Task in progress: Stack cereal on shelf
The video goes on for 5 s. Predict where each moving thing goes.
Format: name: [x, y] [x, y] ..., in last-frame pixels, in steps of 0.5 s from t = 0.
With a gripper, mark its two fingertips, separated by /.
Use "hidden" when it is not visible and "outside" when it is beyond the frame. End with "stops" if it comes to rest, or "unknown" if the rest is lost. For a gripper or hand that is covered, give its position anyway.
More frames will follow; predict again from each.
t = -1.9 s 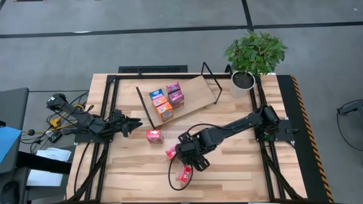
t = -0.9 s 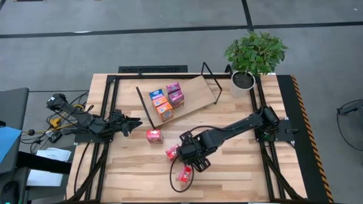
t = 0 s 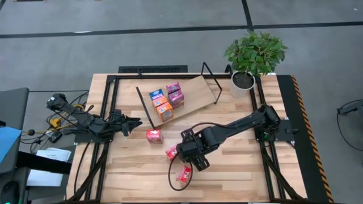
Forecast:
purple cereal box: hidden hidden hidden hidden [186, 127] [183, 109] [182, 106] stops
right gripper: [184, 142]/[192, 159] [184, 143]/[191, 159] [185, 144]/[190, 156] [186, 143]/[191, 153] [184, 123]/[188, 132] [181, 104]/[185, 113] [180, 101]/[184, 110] [180, 99]/[183, 108] [180, 99]/[183, 108] [181, 95]/[185, 105] [184, 91]/[188, 101]

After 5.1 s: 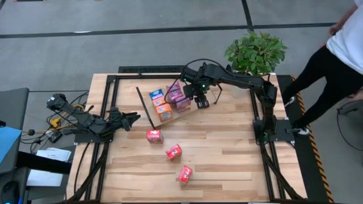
right gripper: [185, 91]/[188, 100] [181, 91]/[185, 101] [180, 92]/[184, 102] [180, 93]/[185, 103] [180, 91]/[184, 101] [178, 101]/[183, 113] [175, 120]/[181, 133] [171, 139]/[179, 154] [171, 144]/[178, 158] [172, 145]/[177, 157] [174, 142]/[179, 153]

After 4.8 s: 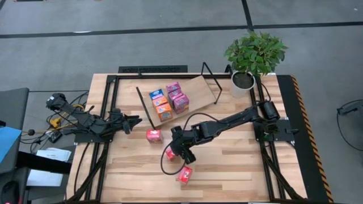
red cereal box: [173, 152] [179, 143] [187, 117] [196, 82] [193, 82] [191, 84] [192, 86] stops
left gripper: [139, 116]/[142, 120] [139, 116]/[142, 120] [139, 116]/[142, 119] [138, 115]/[142, 118] [137, 111]/[140, 113] [135, 109]/[138, 110] stops
right gripper: [172, 146]/[177, 157] [178, 137]/[183, 147] [187, 112]/[191, 121] [198, 76]/[200, 86] [193, 76]/[197, 85] [190, 76]/[195, 85] [190, 76]/[195, 86] [191, 69]/[196, 79] [195, 72]/[199, 83] stops

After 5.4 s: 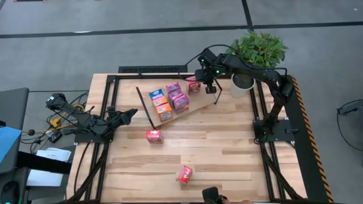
red cereal box: [154, 137] [154, 137] [154, 137] [154, 137] [154, 137] [157, 137] [164, 140] [168, 142] stops
left gripper: [135, 109]/[138, 110] [135, 109]/[138, 110] [137, 112]/[139, 114] [141, 121]/[143, 124] [144, 131]/[146, 134] [149, 134]/[150, 136] [156, 137]/[157, 139] [161, 138]/[162, 140] stops
right gripper: [194, 74]/[197, 83] [192, 77]/[196, 86] [185, 87]/[189, 98] [175, 108]/[178, 120] [173, 120]/[173, 131] [170, 123]/[170, 135] [168, 129]/[169, 142] [168, 133]/[170, 146] [168, 136]/[172, 149] stops

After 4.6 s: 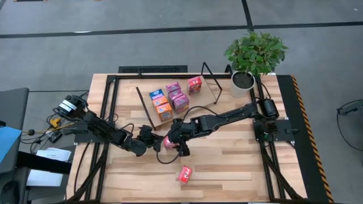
red cereal box: [171, 142] [171, 142] [179, 134] [198, 107] [199, 94] stops
left gripper: [163, 137]/[164, 138] [163, 137]/[164, 138] [163, 137]/[164, 138] [164, 137]/[164, 139] [163, 137]/[164, 139] [163, 137]/[164, 139] [163, 137]/[164, 139] [163, 137]/[164, 139] [163, 137]/[163, 139] [163, 137]/[163, 139] [165, 144]/[166, 146]
right gripper: [168, 137]/[173, 148] [170, 137]/[174, 147] [177, 129]/[181, 138] [197, 99]/[200, 108] [197, 86]/[201, 95] [196, 83]/[200, 93] [196, 83]/[200, 93] [199, 80]/[204, 91] [202, 80]/[206, 90] [202, 82]/[206, 90] [204, 85]/[206, 92]

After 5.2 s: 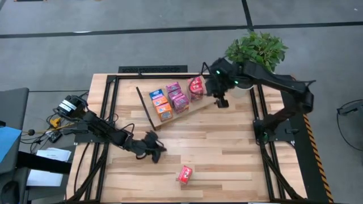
red cereal box: [185, 175] [185, 175] [185, 175] [185, 172] [188, 167] [189, 166] [190, 165] [189, 163] stops
left gripper: [166, 148]/[167, 150] [171, 173]/[171, 175] [181, 188]/[181, 190] [185, 181]/[185, 183] [186, 176]/[186, 178] [186, 174]/[186, 176] [187, 172]/[187, 174] [187, 171]/[187, 173] stops
right gripper: [206, 87]/[208, 95] [205, 120]/[207, 132] [203, 143]/[212, 157] [199, 150]/[210, 162] [190, 153]/[199, 167] [187, 157]/[196, 166] [185, 159]/[195, 165] [185, 156]/[195, 162] [184, 156]/[195, 162] [184, 155]/[194, 161] [184, 152]/[194, 158]

